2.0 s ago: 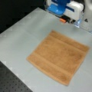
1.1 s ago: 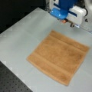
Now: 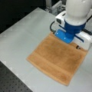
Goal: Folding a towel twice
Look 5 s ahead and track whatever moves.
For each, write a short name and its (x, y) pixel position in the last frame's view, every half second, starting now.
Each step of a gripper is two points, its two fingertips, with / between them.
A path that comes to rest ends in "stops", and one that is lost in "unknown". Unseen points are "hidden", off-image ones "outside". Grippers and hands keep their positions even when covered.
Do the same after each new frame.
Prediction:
gripper: (65, 39)/(77, 48) (65, 49)/(77, 58) (67, 56)/(78, 67) (67, 66)/(77, 79) (65, 75)/(74, 89) (66, 77)/(72, 90) (66, 78)/outside (66, 78)/outside (65, 78)/outside (64, 78)/(70, 90) (64, 79)/outside

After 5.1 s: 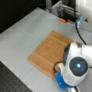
tan towel: (59, 56) (59, 56) (59, 56) (59, 56) (59, 56) (59, 56) (59, 56) (59, 55) (59, 53) (62, 51) (63, 49)
gripper: (64, 79)/outside (65, 80)/outside (65, 81)/outside (67, 84)/(68, 88) (67, 85)/(67, 86) (68, 83)/(69, 84) (68, 77)/(68, 78) (64, 70)/(64, 70) (69, 66)/(69, 67) (79, 58)/(80, 59) (81, 51)/(81, 52)

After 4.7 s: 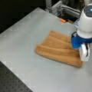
tan towel: (63, 50) (64, 48) (65, 47) (65, 46) (66, 45) (67, 45) stops
gripper: (81, 53)/(81, 54) (80, 51)/(81, 51) (82, 48)/(83, 48) (87, 42)/(87, 43) (88, 41)/(88, 41) (90, 41)/(90, 41) (90, 41)/(90, 42) (90, 39)/(90, 44) (90, 32)/outside (90, 33)/outside (85, 38)/(90, 47)

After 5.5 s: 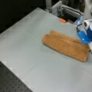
tan towel: (67, 46) (67, 46) (67, 46) (67, 46) (67, 46) (67, 46) (67, 46) (66, 46) (66, 46) (66, 44) (64, 42)
gripper: (85, 41)/(90, 52) (84, 50)/(90, 61) (81, 53)/(88, 65) (82, 53)/(89, 64) (82, 53)/(89, 64) (81, 53)/(87, 64) (79, 54)/(86, 65) (80, 56)/(85, 64) (83, 59)/(84, 61) (85, 56)/(85, 56) (82, 44)/(82, 44)

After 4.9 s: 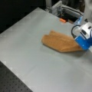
tan towel: (64, 43) (62, 41) (61, 40) (61, 40) (59, 40) (56, 40) (54, 39) (53, 40) (52, 40) (51, 41) (50, 41)
gripper: (83, 46)/(83, 47) (75, 36)/(76, 36) (69, 30)/(69, 30) (64, 29)/(65, 29) (58, 35)/(59, 35) (55, 36)/(56, 36) (45, 36)/(45, 36) (42, 40)/(43, 40) (43, 42)/(44, 42) (42, 44)/(43, 44) (42, 47)/(42, 47)

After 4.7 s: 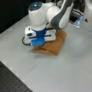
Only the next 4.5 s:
gripper: (42, 46)/(42, 46) (41, 47)/(42, 47) (40, 47)/(44, 47) (36, 47)/(47, 46) (36, 45)/(47, 45) (36, 42)/(47, 43) (36, 39)/(47, 40) (37, 35)/(48, 36) (42, 32)/(54, 34) (48, 32)/(58, 35)

